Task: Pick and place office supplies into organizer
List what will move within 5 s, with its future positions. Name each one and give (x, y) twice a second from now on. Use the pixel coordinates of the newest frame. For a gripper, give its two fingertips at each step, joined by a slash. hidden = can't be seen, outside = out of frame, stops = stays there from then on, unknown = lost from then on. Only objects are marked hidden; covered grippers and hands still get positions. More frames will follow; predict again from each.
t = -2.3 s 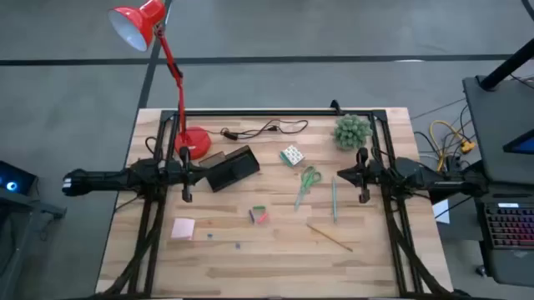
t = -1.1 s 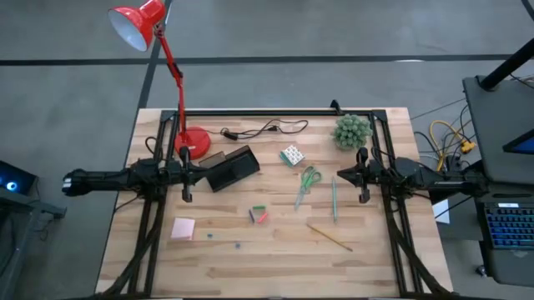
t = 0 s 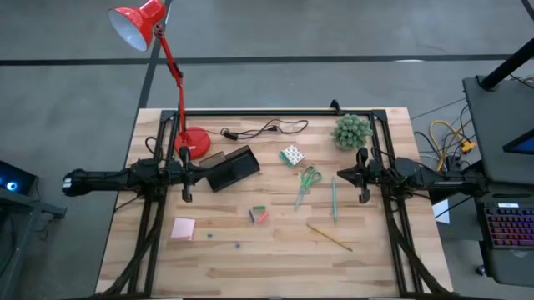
robot's left gripper: (211, 171)/(211, 171) (211, 171)/(211, 171) (211, 171)/(211, 171) (211, 171)/(211, 171) (211, 173)/(211, 173) (211, 173)/(211, 173) (211, 173)/(211, 173) (211, 172)/(211, 172) (206, 158)/(207, 163) (208, 151)/(210, 162) (210, 148)/(213, 159)
robot's right gripper: (337, 173)/(337, 173) (337, 173)/(337, 173) (337, 173)/(337, 173) (337, 173)/(337, 173) (337, 173)/(337, 173) (337, 173)/(337, 173) (337, 173)/(337, 173) (338, 172)/(338, 172) (339, 167)/(340, 161) (340, 157)/(343, 148) (326, 153)/(330, 145)

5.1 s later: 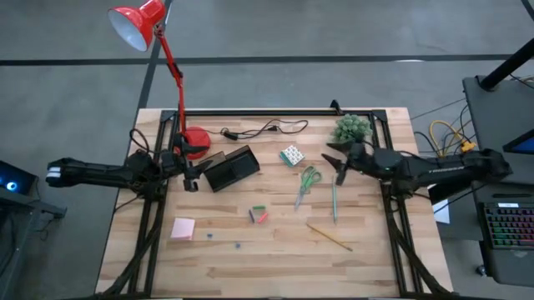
robot's right gripper: (321, 153)/(326, 145) (299, 154)/(304, 148) (286, 157)/(292, 151) (282, 159)/(288, 153) (278, 157)/(284, 152) (280, 159)/(286, 153) (283, 160)/(288, 154) (285, 161)/(291, 154) (286, 160)/(291, 155) (287, 162)/(290, 158) (289, 160)/(289, 159)

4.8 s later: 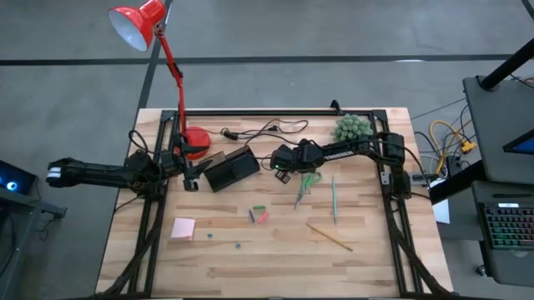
white and teal puzzle cube: hidden hidden hidden hidden hidden hidden hidden hidden (259, 158) (251, 163) (250, 168)
robot's right gripper: (288, 161)/(289, 159) (288, 160)/(288, 160) (284, 161)/(284, 161) (283, 162)/(283, 162) (283, 162)/(283, 162) (280, 159)/(280, 159) (274, 158)/(274, 158) (268, 158)/(268, 158) (261, 156)/(261, 156) (252, 161)/(252, 161) (247, 162)/(247, 162)

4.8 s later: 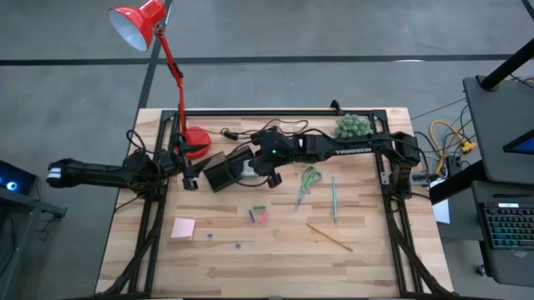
robot's right gripper: (249, 164)/(249, 164) (247, 157)/(247, 157) (251, 167)/(249, 161) (253, 179)/(248, 170) (251, 176)/(247, 169) (252, 171)/(248, 165) (250, 170)/(247, 164) (248, 162)/(247, 156) (259, 168)/(259, 162) (267, 173)/(268, 169) (283, 179)/(283, 176)

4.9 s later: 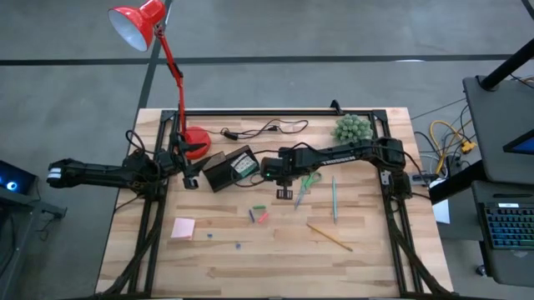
robot's right gripper: (280, 178)/(280, 175) (292, 180)/(293, 176) (308, 180)/(310, 177) (324, 182)/(327, 180) (330, 191)/(335, 188) (331, 192)/(337, 190) (330, 192)/(335, 190) (332, 193)/(338, 191) stops

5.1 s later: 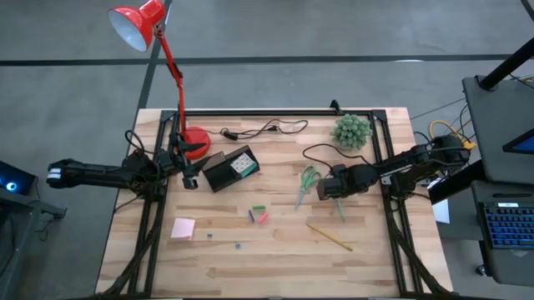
teal pen: (338, 200) (338, 201) (333, 202) (319, 195) (294, 176) (274, 158) (253, 150) (232, 146) (222, 144) stops
robot's left gripper: (207, 145)/(210, 156) (207, 145)/(210, 156) (207, 145)/(210, 156) (207, 144)/(210, 156) (207, 145)/(210, 156) (205, 145)/(208, 156) (197, 145)/(199, 156) stops
robot's right gripper: (336, 195)/(337, 195) (335, 195)/(335, 195) (329, 195)/(329, 195) (313, 184)/(313, 184) (284, 167)/(284, 167) (267, 149)/(267, 149) (263, 140)/(263, 140) (230, 141)/(230, 141) (219, 137)/(219, 137) stops

